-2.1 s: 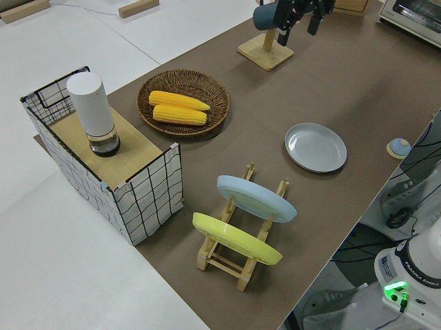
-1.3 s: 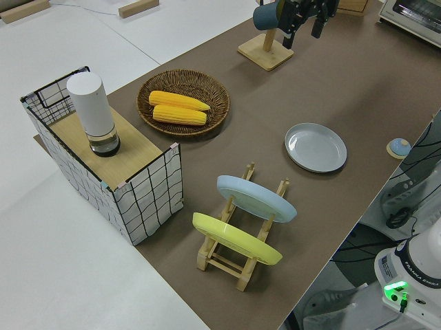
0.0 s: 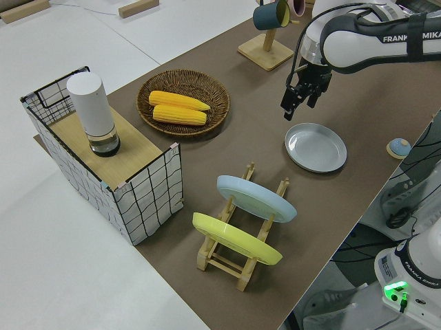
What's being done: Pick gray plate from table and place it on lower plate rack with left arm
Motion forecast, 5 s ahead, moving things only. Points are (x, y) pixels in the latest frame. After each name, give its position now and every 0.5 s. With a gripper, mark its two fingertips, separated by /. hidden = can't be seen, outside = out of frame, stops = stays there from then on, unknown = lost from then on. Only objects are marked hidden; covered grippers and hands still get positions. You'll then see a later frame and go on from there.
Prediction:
gray plate: (316, 148) (316, 148) (316, 148) (314, 144) (312, 140) (309, 137) (306, 135) (307, 133) (308, 125) (309, 117) (306, 109)
robot gripper: (287, 119)/(311, 107) (283, 132)/(306, 119) (278, 145)/(300, 132) (280, 147)/(295, 137) (282, 149)/(290, 143) (283, 148)/(288, 145) (283, 147)/(287, 144) (286, 143)/(289, 140) (288, 133)/(291, 130) (291, 122)/(294, 119) (288, 111)/(291, 107)

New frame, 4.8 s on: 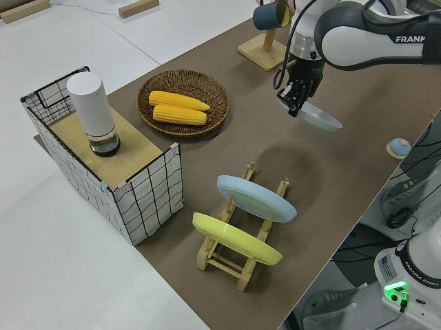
gray plate: (310, 112) (299, 104) (283, 112) (277, 119) (277, 125) (278, 131) (279, 138) (279, 145) (278, 149) (277, 153) (275, 156)
robot gripper: (292, 115)/(295, 112) (281, 104)/(284, 100) (268, 108)/(271, 104) (266, 111)/(269, 107) (271, 113)/(274, 110) (276, 115)/(278, 113) (279, 122)/(281, 119) (282, 127)/(284, 125) (283, 132)/(285, 129) (281, 137)/(284, 134) (280, 142)/(282, 139)

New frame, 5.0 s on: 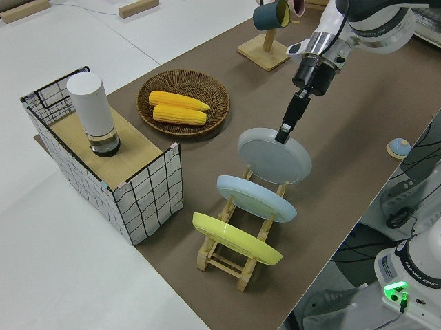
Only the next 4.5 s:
gray plate: (275, 156) (274, 161) (272, 165) stops
robot gripper: (280, 142)/(282, 139) (280, 143)/(284, 136) (280, 144)/(287, 134) (281, 136)/(290, 124) (285, 110)/(295, 99) (289, 85)/(301, 75) (290, 63)/(308, 50) (291, 42)/(316, 28) (291, 45)/(315, 29) (291, 47)/(315, 31)

